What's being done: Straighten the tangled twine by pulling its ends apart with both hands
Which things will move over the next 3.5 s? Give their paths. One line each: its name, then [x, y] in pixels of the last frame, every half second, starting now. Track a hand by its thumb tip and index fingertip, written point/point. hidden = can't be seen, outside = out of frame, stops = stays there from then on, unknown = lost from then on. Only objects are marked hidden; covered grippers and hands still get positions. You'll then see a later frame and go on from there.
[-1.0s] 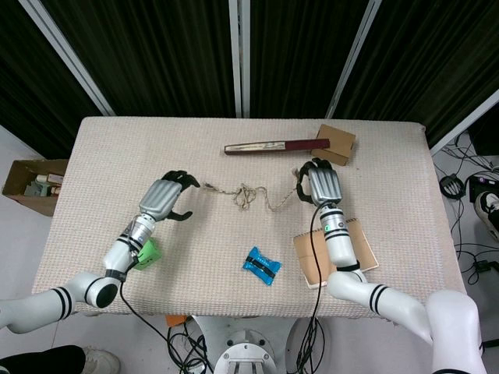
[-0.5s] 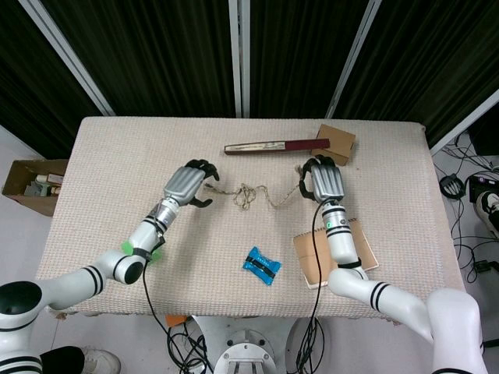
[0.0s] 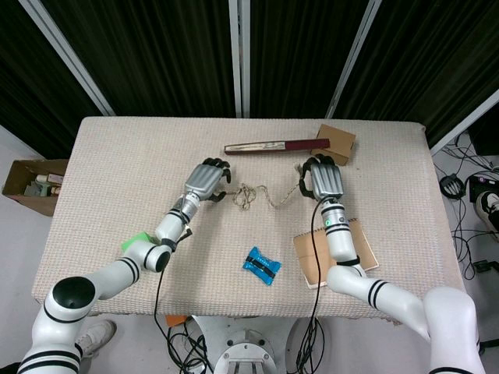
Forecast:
beige twine: [251, 195] [251, 195] [251, 195] [251, 194] [256, 193] [262, 198] [263, 198] [261, 203]
left robot hand: [225, 193]/[229, 181] [219, 192]/[221, 185] [216, 191]/[218, 186] [209, 189]/[210, 184] [183, 185]/[184, 181] [141, 193]/[142, 189] [128, 193]/[128, 188] [132, 199]/[133, 183]
right robot hand: [301, 182]/[302, 177] [301, 182]/[302, 178] [302, 183]/[303, 178] [309, 183]/[310, 178] [336, 184]/[338, 179] [386, 196]/[388, 192] [393, 206]/[395, 201] [384, 209]/[392, 187]

